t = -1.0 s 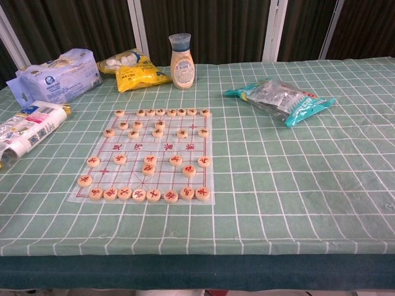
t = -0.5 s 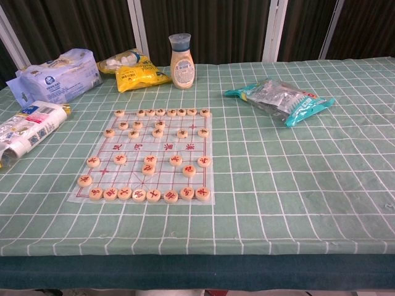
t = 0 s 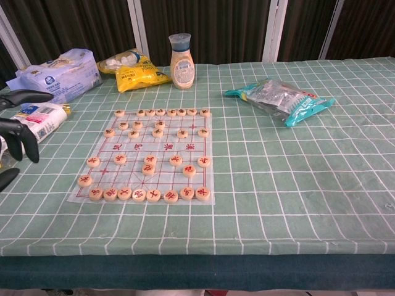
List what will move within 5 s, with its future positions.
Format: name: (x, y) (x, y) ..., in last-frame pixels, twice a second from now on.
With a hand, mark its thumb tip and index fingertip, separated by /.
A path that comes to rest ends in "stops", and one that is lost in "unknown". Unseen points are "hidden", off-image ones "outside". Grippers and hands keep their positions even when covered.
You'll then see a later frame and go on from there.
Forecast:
round wooden xiangqi piece with red horse character: (96, 194) (96, 194) (96, 194) (96, 194) (95, 194) (93, 191) (90, 166) (109, 157) (113, 161) (116, 166) (122, 171)
five-fingered robot hand: (18, 170)/(52, 96) (71, 184)/(95, 145) (85, 194)/(102, 171) (86, 201)/(101, 182) (89, 203)/(103, 184) (89, 199)/(99, 185) (86, 174)/(95, 159) (106, 165)/(114, 150) (111, 168)/(118, 154) (114, 173)/(120, 160) (116, 172)/(125, 157)

